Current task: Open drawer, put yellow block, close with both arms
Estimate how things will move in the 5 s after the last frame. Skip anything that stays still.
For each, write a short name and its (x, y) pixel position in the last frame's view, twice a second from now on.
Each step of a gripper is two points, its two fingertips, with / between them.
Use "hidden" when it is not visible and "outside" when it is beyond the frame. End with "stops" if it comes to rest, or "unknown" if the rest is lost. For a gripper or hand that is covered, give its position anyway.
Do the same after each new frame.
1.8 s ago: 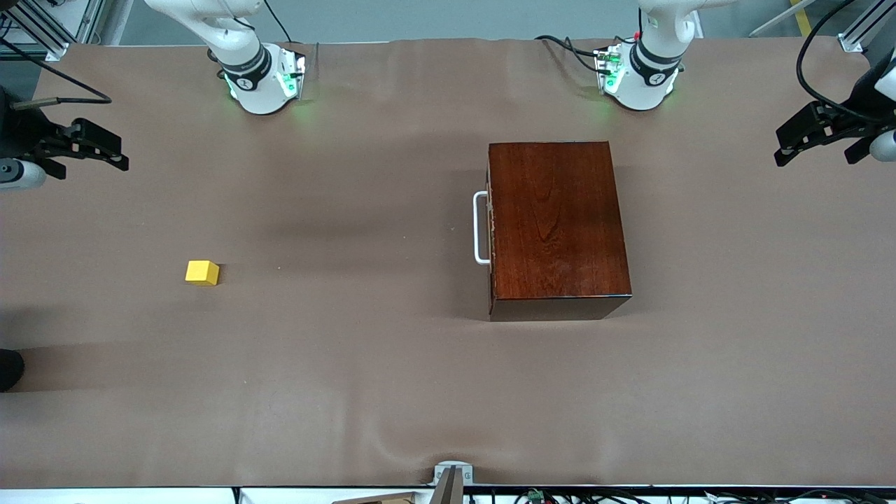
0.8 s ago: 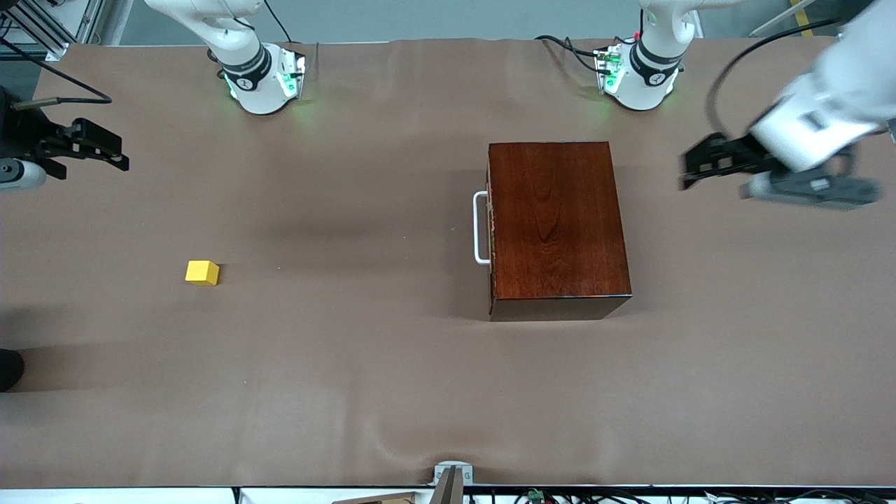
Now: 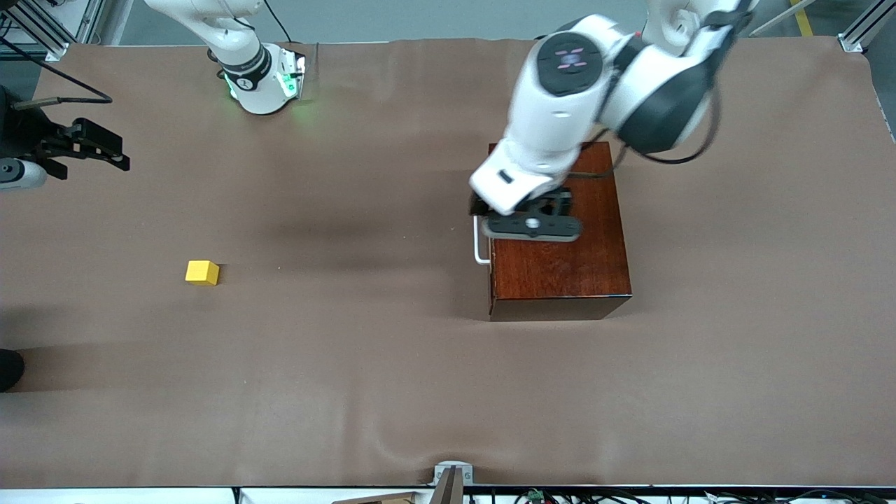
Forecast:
wooden drawer with white handle: (546, 228) (546, 228) (546, 228) (546, 228) (544, 229) (541, 229) (535, 230) (526, 230) (505, 230) (489, 228) (489, 228)
robot's left gripper: (486, 223)/(537, 226) (430, 238)/(475, 236) (432, 238)/(472, 234) (440, 237)/(479, 232) (443, 240)/(480, 233) (439, 244)/(476, 236) (427, 248)/(465, 237) (418, 249)/(455, 238) (405, 249)/(443, 239) (380, 243)/(419, 236) (381, 245)/(420, 237)
robot's right gripper: (69, 173)/(126, 165) (69, 173)/(126, 165) (68, 173)/(125, 165) (63, 174)/(121, 166) (61, 174)/(119, 167) (58, 174)/(116, 167) (39, 176)/(99, 172) (39, 185)/(98, 182) (53, 202)/(110, 199) (68, 227)/(121, 224) (79, 251)/(129, 250)

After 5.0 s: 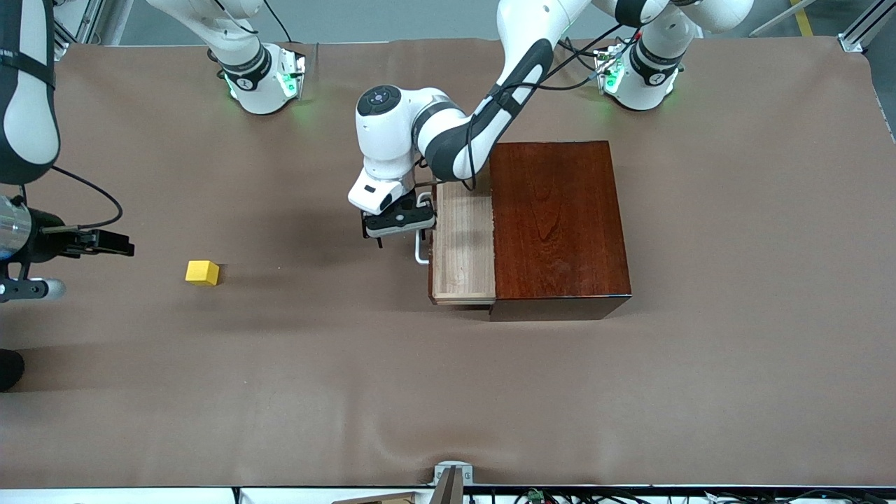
yellow block: (203, 273) (203, 273) (203, 273) (203, 273) (203, 273) (203, 273) (203, 273) (202, 273) (202, 273) (208, 266) (223, 260)
robot's left gripper: (381, 245)/(420, 237) (395, 247)/(435, 235) (413, 230)/(459, 215) (512, 221)/(565, 202) (627, 204)/(687, 185) (706, 196)/(770, 179) (737, 192)/(801, 181) (748, 191)/(814, 184) (762, 182)/(830, 176) (768, 183)/(832, 179) (761, 181)/(825, 178)
robot's right gripper: (80, 252)/(129, 250) (92, 268)/(140, 266) (101, 281)/(146, 281) (126, 288)/(168, 289) (154, 280)/(192, 281) (171, 275)/(206, 278) (184, 270)/(215, 272) (190, 271)/(211, 272) (192, 270)/(213, 271) (191, 265)/(213, 266) (207, 257)/(230, 260)

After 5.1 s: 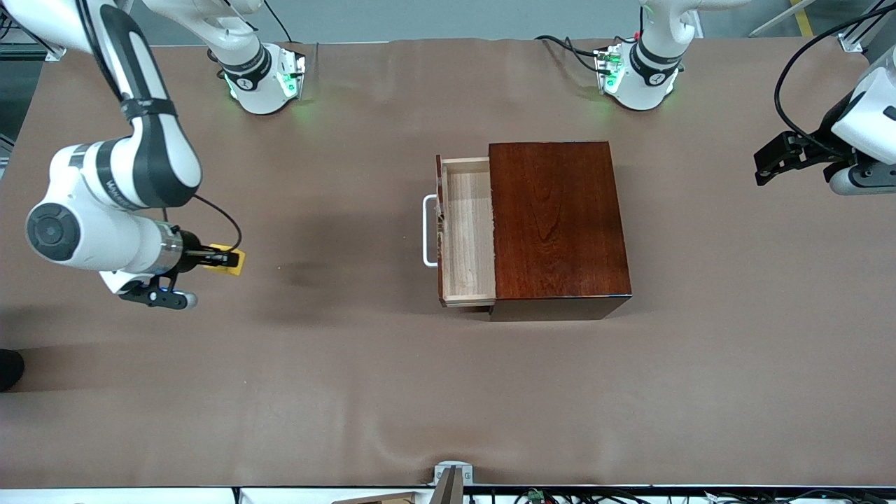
yellow block: (225, 259) (254, 233) (311, 206) (371, 190) (421, 196) (447, 203) (460, 209) (467, 214) stops
robot's left gripper: (761, 181)/(824, 177) (762, 169)/(826, 167) (756, 168)/(820, 166) (746, 167)/(810, 167) (745, 168)/(807, 167) (744, 168)/(807, 167) (744, 168)/(806, 167) (741, 166)/(803, 166) (738, 166)/(801, 166) (726, 164)/(788, 165) (673, 160)/(733, 158)
robot's right gripper: (211, 255)/(235, 260) (238, 226)/(262, 236) (304, 192)/(326, 208) (362, 181)/(378, 202) (412, 190)/(421, 214) (448, 197)/(454, 221) (456, 197)/(459, 221) (464, 205)/(468, 227) (466, 208)/(470, 231) (457, 201)/(462, 240) (429, 212)/(434, 257)

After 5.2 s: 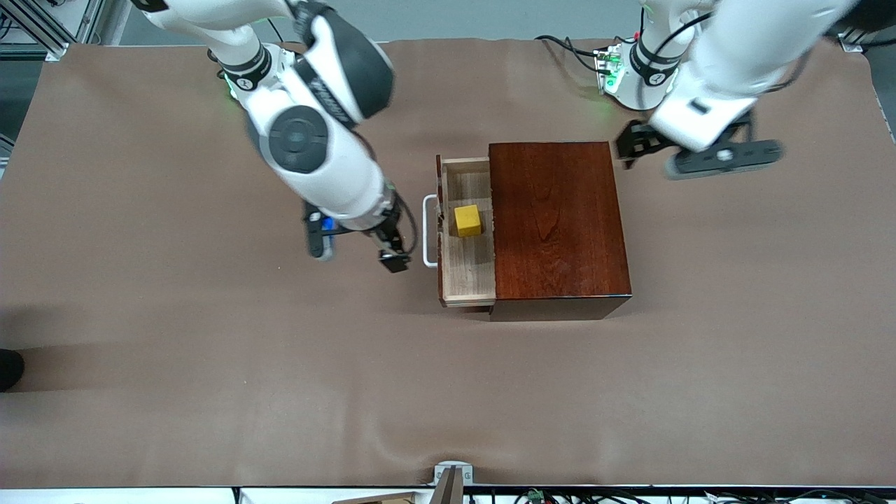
yellow block: (468, 220) (468, 220) (468, 220) (468, 220) (468, 220) (468, 220) (469, 220) (481, 218) (490, 218) hidden hidden
wooden drawer with white handle: (497, 231) (497, 231) (497, 231) (497, 231) (497, 231) (497, 231) (499, 231) (509, 228) (523, 228) (538, 228) (546, 228)
robot's left gripper: (629, 164)/(686, 157) (519, 184)/(569, 170) (435, 210)/(477, 191) (377, 225)/(411, 203) (376, 244)/(403, 219) (387, 253)/(410, 227) (397, 257)/(418, 228) (411, 256)/(431, 225) (428, 256)/(446, 224) (445, 251)/(461, 217) (455, 250)/(469, 216)
robot's right gripper: (397, 213)/(405, 259) (322, 212)/(342, 258) (235, 211)/(268, 248) (175, 205)/(217, 231) (114, 197)/(166, 205) (71, 177)/(131, 171) (90, 174)/(147, 166) (82, 169)/(141, 156) (51, 166)/(111, 156) stops

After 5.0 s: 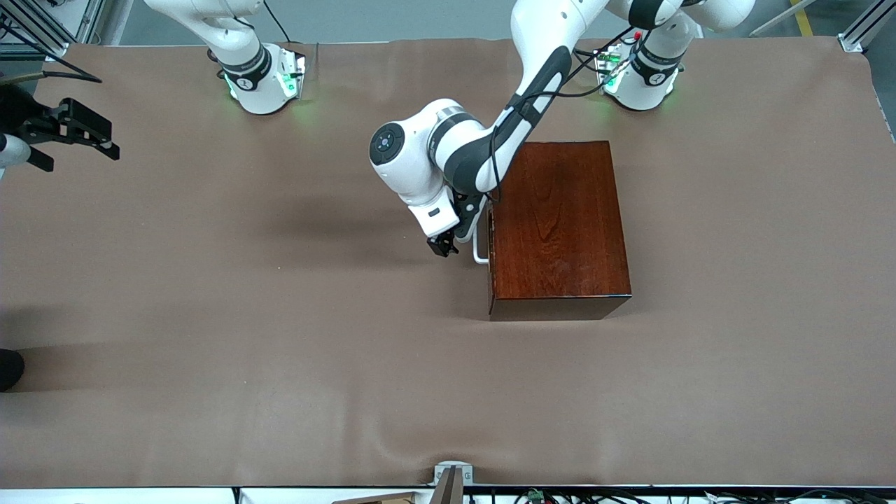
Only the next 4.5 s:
robot's left gripper: (455, 250)/(469, 216) (436, 256)/(452, 223) (420, 250)/(446, 219) (480, 234)/(518, 203) (555, 214)/(603, 186) (632, 198)/(689, 178) (711, 197)/(772, 185) (739, 165)/(803, 157) (738, 144)/(800, 139) (741, 142)/(804, 138)

